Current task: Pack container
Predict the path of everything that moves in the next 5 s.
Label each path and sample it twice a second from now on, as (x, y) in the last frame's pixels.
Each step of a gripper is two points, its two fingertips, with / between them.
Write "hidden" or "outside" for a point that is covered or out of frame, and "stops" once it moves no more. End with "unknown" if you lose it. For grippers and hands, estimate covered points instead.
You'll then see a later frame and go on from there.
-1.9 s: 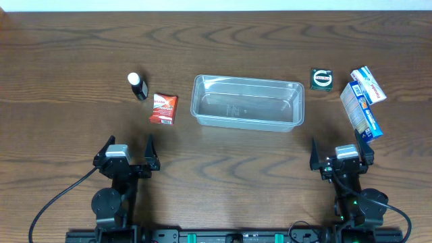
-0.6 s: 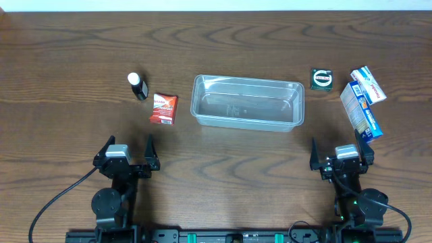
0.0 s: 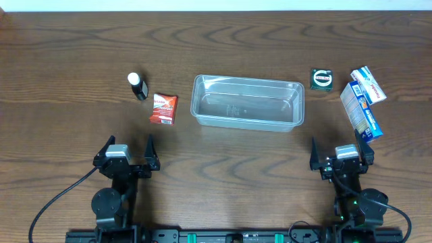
robot's right gripper: (314, 138)/(353, 131) (314, 138)/(353, 131) (314, 138)/(353, 131) (315, 137)/(354, 130) (338, 113)/(382, 109) (367, 72)/(403, 72) (365, 83)/(401, 82) (353, 103)/(384, 100) (349, 113)/(374, 109) (355, 114)/(371, 111) (359, 113)/(368, 112)

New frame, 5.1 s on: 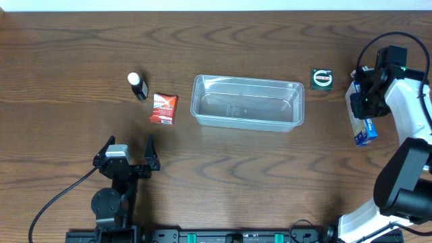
large blue and white box: (361, 113) (360, 103) (330, 85) (285, 70) (262, 84) (257, 98) (261, 106) (261, 109) (261, 110) (263, 111) (265, 111)
robot's right gripper: (360, 113)/(366, 112) (358, 111)/(364, 110) (344, 66)/(347, 65) (275, 72)/(278, 68) (260, 84)/(260, 83) (255, 96)/(255, 96) (263, 99)/(263, 98) (261, 106)/(261, 105) (259, 109)/(259, 108) (263, 110)/(264, 109) (267, 110)/(267, 109)

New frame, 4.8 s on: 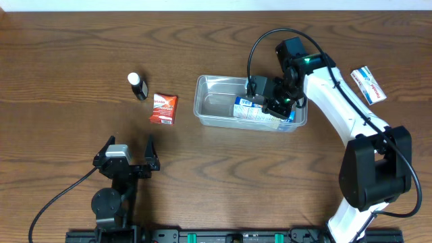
robot's right gripper: (265, 111)/(265, 110) (268, 109)/(268, 109) (267, 112)/(267, 112) (267, 113)/(267, 113) (266, 115)/(267, 114) (269, 113)/(272, 101) (266, 105)/(271, 89) (274, 83)/(287, 72) (324, 63)/(352, 61) (340, 69)/(371, 71) (345, 86)/(378, 84)

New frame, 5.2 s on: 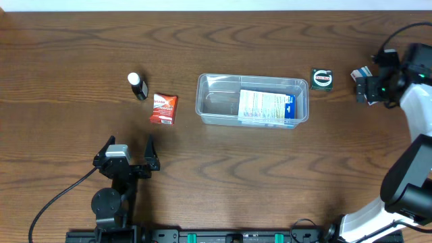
small white Panadol box: (369, 85) (369, 85) (369, 85) (369, 85) (369, 85) (368, 84) (368, 84) (368, 84) (368, 84) (365, 77) (339, 54)
robot's right gripper: (357, 89)/(390, 86) (359, 93)/(388, 87) (360, 91)/(381, 86) (361, 91)/(380, 86) (358, 91)/(377, 87) (362, 88)/(379, 85) (364, 84)/(386, 80) (360, 89)/(378, 87) (362, 89)/(376, 86) (359, 83)/(372, 81) (336, 56)/(350, 48)

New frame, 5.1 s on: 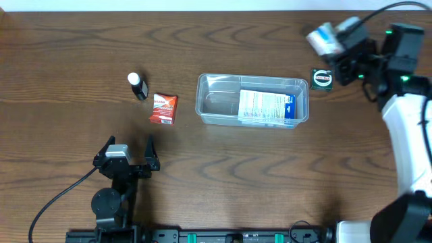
small white Panadol box: (332, 49) (278, 79) (271, 100) (272, 103) stops
robot's right gripper: (320, 58)/(334, 48) (267, 88)/(275, 72) (265, 97)/(273, 82) (264, 93)/(271, 84) (263, 98)/(263, 98) (263, 108)/(263, 108) (260, 111)/(260, 111) (260, 114)/(260, 114) (268, 109)/(268, 109) (266, 113)/(266, 113) (271, 110)/(271, 110)

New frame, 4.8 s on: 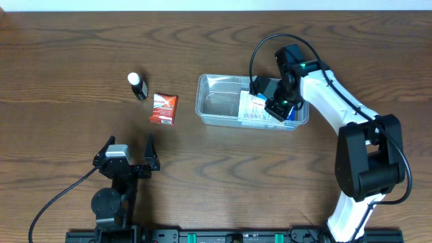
small white Panadol box: (272, 105) (275, 104) (276, 101) (276, 98) stops
robot's right gripper: (268, 111)/(268, 111) (273, 109)/(273, 109) (276, 107)/(276, 107) (271, 105)/(271, 105) (269, 69)/(279, 60) (300, 52)/(332, 42) (321, 51)/(354, 58) (315, 61)/(345, 68) (312, 65)/(340, 72) (312, 67)/(339, 72) (311, 71)/(337, 76)

